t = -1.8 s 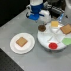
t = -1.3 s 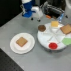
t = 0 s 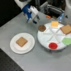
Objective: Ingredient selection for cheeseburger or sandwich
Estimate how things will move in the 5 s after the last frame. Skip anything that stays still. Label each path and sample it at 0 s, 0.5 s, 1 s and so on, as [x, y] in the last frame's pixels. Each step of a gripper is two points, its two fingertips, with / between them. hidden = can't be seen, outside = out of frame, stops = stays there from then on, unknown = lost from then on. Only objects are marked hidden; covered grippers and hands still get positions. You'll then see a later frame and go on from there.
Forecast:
brown burger patty: [42, 28] [42, 28] [42, 28] [42, 28] [42, 28] [42, 28] [42, 28] [42, 28] [42, 27] [41, 26] [40, 25]
gripper: [37, 24]/[39, 21] [37, 24]/[39, 21] [38, 26]/[39, 22] [38, 27]/[40, 23] [39, 27]/[40, 24] [39, 28]/[41, 24] [40, 28]/[42, 25] [40, 28]/[41, 26] [41, 27]/[41, 26] [40, 26]/[40, 26] [38, 24]/[38, 24]

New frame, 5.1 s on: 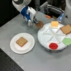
brown burger patty: [39, 25] [36, 24] [33, 27] [29, 29] [25, 31] [23, 34] [22, 36] [21, 38] [20, 38] [20, 39] [20, 39]
gripper: [38, 24]/[38, 23] [34, 23]/[34, 23] [31, 26]/[31, 26] [27, 29]/[28, 29] [23, 30]/[23, 30] [22, 33]/[22, 33] [21, 36]/[21, 36] [19, 37]/[19, 37] [19, 37]/[19, 37] [19, 38]/[19, 38] [19, 38]/[19, 38]

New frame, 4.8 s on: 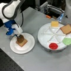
brown burger patty: [20, 39] [20, 39] [20, 39] [20, 40] [21, 40] [24, 42] stops
gripper: [19, 38]/[19, 38] [19, 38]/[19, 38] [19, 39]/[19, 39] [19, 39]/[19, 39] [19, 39]/[19, 39] [17, 39]/[21, 39] [17, 39]/[21, 39] [17, 35]/[21, 35] [18, 31]/[23, 32] [24, 28]/[30, 30] [34, 26]/[41, 30]

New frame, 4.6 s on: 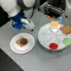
gripper: [25, 28]/[32, 31] [36, 25]/[43, 29] [43, 23]/[51, 28] [45, 25]/[54, 29] [48, 28]/[57, 32] [49, 28]/[57, 33] [49, 28]/[57, 32] [50, 29]/[58, 34] [49, 31]/[57, 35] [49, 32]/[57, 36] [50, 32]/[58, 37]

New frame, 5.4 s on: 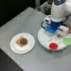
yellow cheese slice: hidden hidden hidden hidden hidden hidden hidden [45, 26] [44, 26] [44, 27] [44, 27]
green lettuce leaf: [68, 41] [68, 41] [68, 40] [69, 39] [69, 38] [69, 36] [69, 34] [69, 33] [69, 32] [68, 31] [68, 31]
red tomato slice: [54, 46] [54, 46] [55, 46] [57, 46] [59, 46] [61, 45] [63, 44] [65, 43] [65, 43] [66, 42] [66, 42]
gripper: [50, 32]/[59, 36] [50, 32]/[59, 36] [50, 33]/[59, 36] [50, 33]/[59, 35] [50, 33]/[59, 35] [49, 33]/[59, 34] [49, 34]/[59, 33] [49, 34]/[59, 33] [49, 35]/[58, 33] [49, 36]/[58, 33] [49, 36]/[58, 33]

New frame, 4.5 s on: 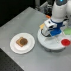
gripper: [49, 36]/[58, 33] [49, 36]/[58, 33] [49, 36]/[58, 33] [49, 36]/[58, 33] [49, 36]/[58, 33] [50, 35]/[58, 32] [50, 35]/[59, 32] [48, 31]/[58, 31] [46, 28]/[56, 30] [43, 25]/[52, 29] [39, 22]/[47, 26]

